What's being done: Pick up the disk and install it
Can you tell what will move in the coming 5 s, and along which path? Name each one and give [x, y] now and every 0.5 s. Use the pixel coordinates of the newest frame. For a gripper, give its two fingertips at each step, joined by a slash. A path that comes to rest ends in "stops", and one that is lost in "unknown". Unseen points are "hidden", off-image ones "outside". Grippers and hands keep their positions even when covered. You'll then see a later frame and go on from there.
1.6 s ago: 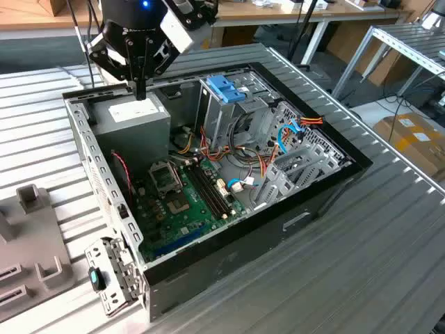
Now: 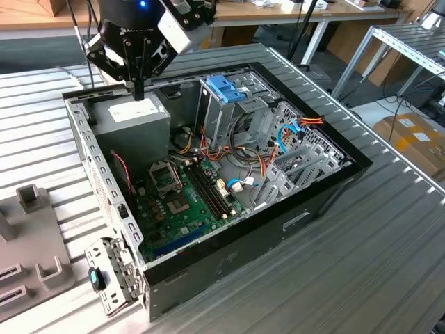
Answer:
gripper: [140, 101]/[140, 101] [136, 102]/[136, 102] [132, 103]/[132, 103] [131, 103]/[131, 103] [131, 103]/[130, 103] [130, 104]/[130, 104] [126, 104]/[126, 104] [121, 106]/[120, 106] [116, 107]/[116, 107] [110, 108]/[110, 108] [107, 109]/[107, 109]

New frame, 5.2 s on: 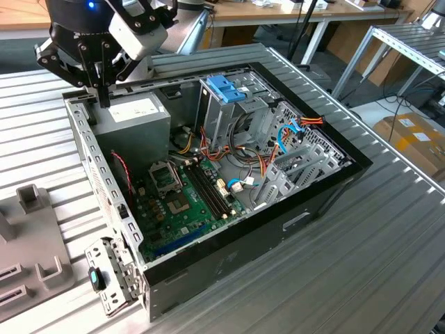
gripper: [107, 109]/[106, 109] [107, 109]/[106, 109] [105, 109]/[104, 109] [99, 110]/[99, 111] [91, 112]/[91, 112] [82, 114]/[81, 115] [72, 117]/[71, 117] [63, 118]/[63, 119] [58, 120]/[58, 120] stops

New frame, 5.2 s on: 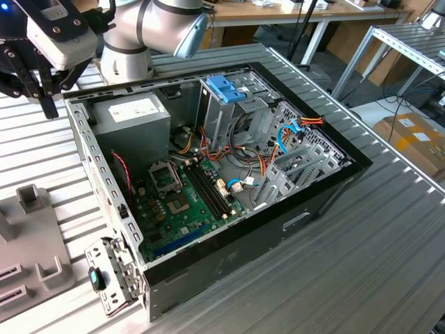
gripper: [55, 120]/[54, 121] [52, 121]/[52, 121] [49, 122]/[49, 122] [43, 123]/[43, 123] [38, 124]/[37, 124] [29, 126]/[28, 126] [17, 129]/[16, 129] [4, 132]/[4, 132] outside outside outside

